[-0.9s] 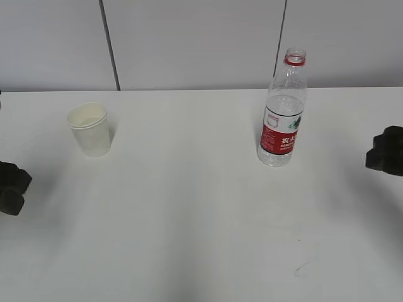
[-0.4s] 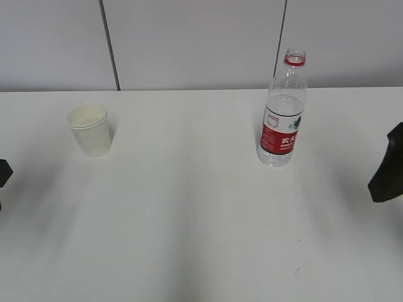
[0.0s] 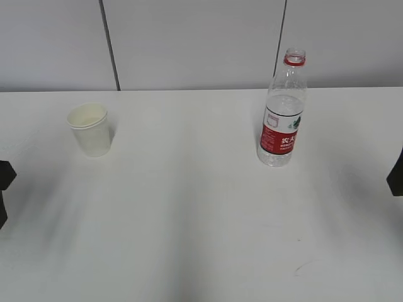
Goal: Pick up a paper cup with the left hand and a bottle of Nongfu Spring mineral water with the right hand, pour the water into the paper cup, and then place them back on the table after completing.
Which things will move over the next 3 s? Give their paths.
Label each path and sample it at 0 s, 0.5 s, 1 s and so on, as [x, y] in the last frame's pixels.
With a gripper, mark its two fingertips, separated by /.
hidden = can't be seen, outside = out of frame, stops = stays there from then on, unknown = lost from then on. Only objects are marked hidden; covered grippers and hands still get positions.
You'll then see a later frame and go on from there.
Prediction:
robot's right gripper: [399, 182]/outside outside outside outside stops

